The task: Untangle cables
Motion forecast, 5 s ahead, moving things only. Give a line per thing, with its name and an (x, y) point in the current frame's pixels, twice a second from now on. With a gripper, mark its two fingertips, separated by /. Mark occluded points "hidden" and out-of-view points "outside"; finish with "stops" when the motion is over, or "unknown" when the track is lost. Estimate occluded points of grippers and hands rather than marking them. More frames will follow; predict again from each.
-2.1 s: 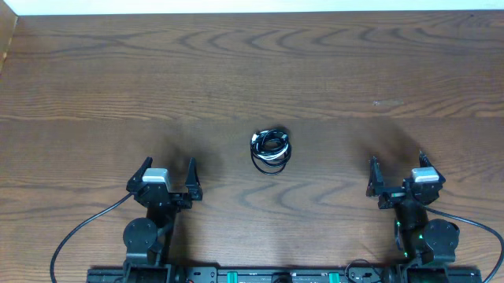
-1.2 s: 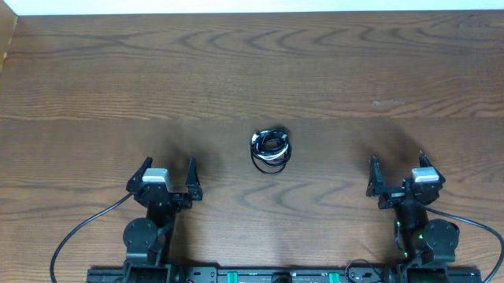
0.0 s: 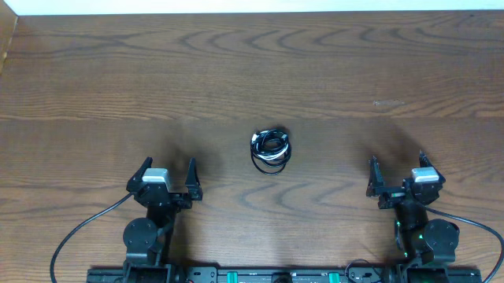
black cable: (271, 151) (271, 151) (271, 151) (271, 151) (271, 151) (271, 151) (271, 151) (271, 151) (270, 156) (273, 133) (264, 124)
white cable: (269, 145) (269, 145) (269, 145) (269, 145) (269, 145) (269, 145) (269, 145) (269, 145) (268, 152) (271, 136) (262, 131)
robot's left gripper: (153, 159)/(193, 160) (152, 159)/(192, 160) (180, 157)/(212, 164) (169, 171)/(207, 168) (178, 171)/(214, 159) (188, 174)/(221, 160) (177, 174)/(212, 159) stops
robot's right gripper: (373, 159)/(417, 155) (373, 159)/(417, 155) (373, 159)/(417, 155) (349, 170)/(383, 154) (359, 174)/(393, 154) (327, 150)/(344, 150) (294, 157)/(315, 160) (277, 143)/(298, 146) (278, 150)/(279, 150) (279, 113)/(279, 113) (295, 124)/(295, 124)

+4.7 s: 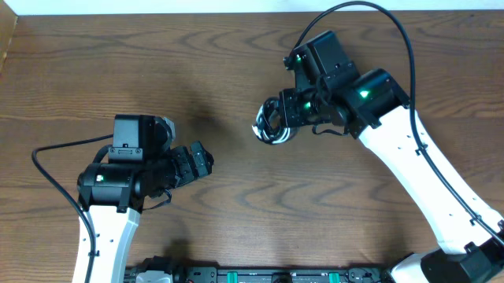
black cable: (275, 119) (258, 126) (250, 134) (245, 140) (239, 142) (239, 142) (239, 142) (247, 134) (249, 130) (233, 136) (228, 139)
white cable: (272, 127) (257, 133) (252, 137) (253, 142) (252, 146) (252, 146) (253, 145) (257, 139) (257, 134) (242, 136) (238, 137)
robot's left gripper: (176, 174)/(211, 159) (176, 176)/(211, 160) (176, 176)/(211, 160) (176, 176)/(211, 160) (176, 175)/(211, 160) (176, 174)/(211, 159) (176, 175)/(211, 159) (176, 175)/(211, 159) (176, 175)/(211, 159) (176, 174)/(211, 158) (193, 172)/(222, 150)
robot's right gripper: (282, 111)/(282, 111) (276, 121)/(276, 121) (289, 122)/(289, 122) (283, 119)/(290, 119) (252, 131)/(276, 126) (241, 162)/(261, 149) (244, 150)/(246, 149) (240, 117)/(240, 117) (222, 121)/(222, 121) (233, 118)/(233, 118) (225, 124)/(225, 124)

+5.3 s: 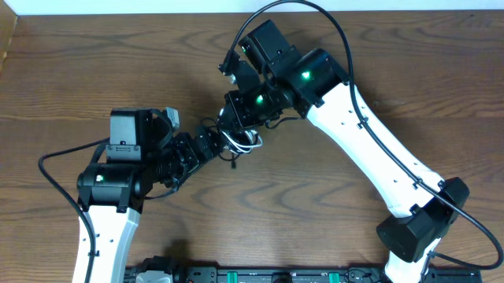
black cable: (231, 140) (239, 138) (232, 157) (299, 137) (241, 156) (246, 159) (243, 159) (239, 157) (229, 169) stops
white cable: (239, 138) (240, 139) (232, 155) (302, 134) (227, 156) (232, 162) (230, 163) (230, 168) (221, 185) stops
robot's left gripper: (200, 162)/(226, 139) (200, 157)/(218, 137) (202, 152)/(203, 151) (194, 155)/(204, 144) (207, 155)/(227, 133) (213, 148)/(219, 142) (191, 166)/(192, 165) (188, 164)/(189, 163) (228, 131)/(229, 131) (171, 175)/(183, 158) (164, 180)/(178, 158)
robot's right gripper: (220, 125)/(220, 125) (212, 128)/(212, 128) (229, 125)/(229, 125) (283, 107)/(283, 107) (223, 119)/(223, 119) (213, 114)/(213, 114) (283, 103)/(283, 103) (323, 99)/(345, 102) (267, 117)/(309, 111) (246, 146)/(280, 136) (239, 173)/(251, 166)

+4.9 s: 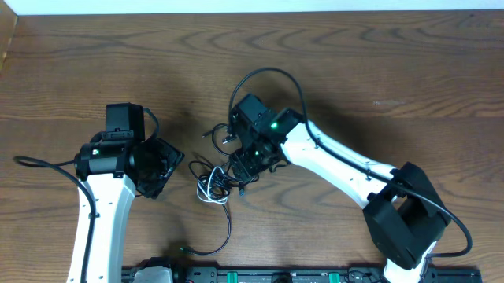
black cable: (228, 171) (222, 167) (259, 126) (247, 134) (278, 169) (270, 170) (270, 170) (270, 166) (270, 157) (271, 150) (273, 145)
white cable: (220, 182) (224, 179) (262, 127) (257, 137) (287, 173) (285, 171) (285, 172) (283, 164) (285, 140) (295, 120) (303, 107)
robot's right gripper: (236, 173)/(254, 162) (248, 164)/(248, 164) (253, 108)/(253, 108) (247, 95)/(247, 95) (265, 119)/(265, 119) (260, 116)/(291, 107) (275, 162)/(298, 158) (288, 180)/(288, 180) (275, 107)/(275, 107) (313, 102)/(313, 102) outside

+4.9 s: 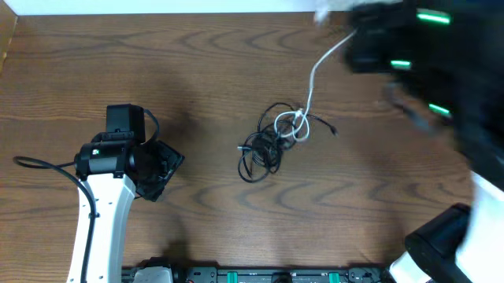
black cable: (272, 144) (279, 149) (287, 155) (288, 156) (288, 156) (289, 145) (289, 129) (290, 112) (291, 120) (274, 126) (274, 125)
white cable: (303, 105) (303, 115) (303, 126) (303, 128) (303, 128) (308, 108) (316, 74) (324, 41) (303, 60) (246, 70) (269, 77)
robot's right gripper: (357, 9)/(357, 9) (409, 32)/(409, 32) (345, 78)/(355, 77) (313, 96)/(358, 94) (322, 108)/(343, 108) (320, 120)/(332, 120) (319, 95)/(319, 95) (335, 23)/(335, 23) (313, 26)/(313, 26) (228, 52)/(228, 52) (280, 53)/(280, 53)

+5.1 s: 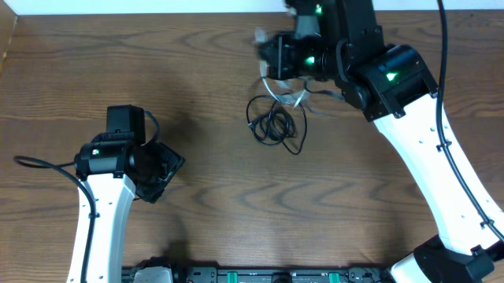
black cable: (276, 125) (273, 125) (271, 135) (252, 155) (251, 163) (257, 159) stops
white cable: (280, 79) (282, 106) (243, 110) (212, 125) (235, 141) (308, 136) (320, 152) (329, 164) (329, 164) (327, 164) (327, 138)
robot's left gripper: (163, 186)/(179, 164) (167, 183)/(184, 162) (191, 162)/(209, 147) (198, 153)/(214, 138) (203, 152)/(204, 151) (182, 165)/(184, 163) (183, 170)/(198, 156) stops
robot's right gripper: (250, 49)/(250, 49) (310, 67)/(310, 67) (218, 93)/(218, 93) (188, 119)/(188, 119) (238, 98)/(238, 98) (357, 67)/(359, 67) (290, 62)/(305, 63) (349, 100)/(395, 104) (348, 155)/(367, 157) (349, 165)/(352, 165) (342, 117)/(342, 117)

